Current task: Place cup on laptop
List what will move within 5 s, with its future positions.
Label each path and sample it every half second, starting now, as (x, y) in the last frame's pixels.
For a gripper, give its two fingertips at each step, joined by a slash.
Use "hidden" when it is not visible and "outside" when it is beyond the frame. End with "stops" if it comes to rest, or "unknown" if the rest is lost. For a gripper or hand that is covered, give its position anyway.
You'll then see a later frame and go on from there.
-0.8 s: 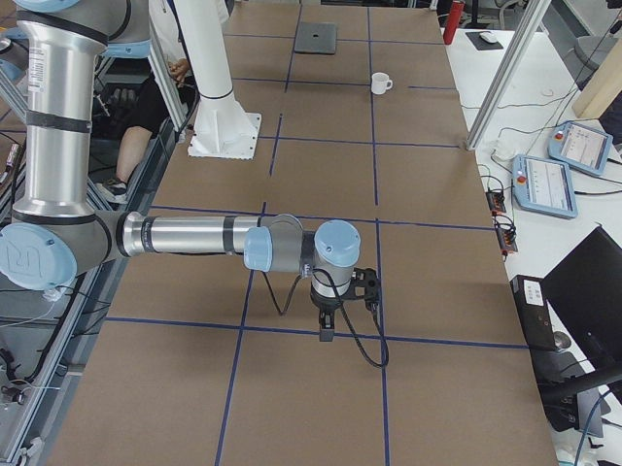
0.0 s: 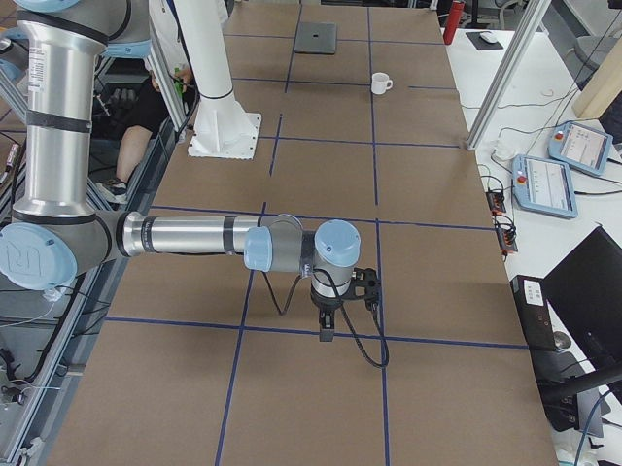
white cup: (381, 84) (381, 84) (381, 84) (381, 84) (381, 84) (381, 84) (375, 76) (357, 54) (339, 32) (330, 28) (323, 27)
right gripper: outside outside outside (387, 63)/(387, 59) (391, 82)/(391, 77) (391, 86)/(391, 83) (384, 79)/(384, 77) (366, 57)/(366, 55) (347, 35)/(347, 33) (339, 31)/(339, 29) (332, 30)/(332, 28)

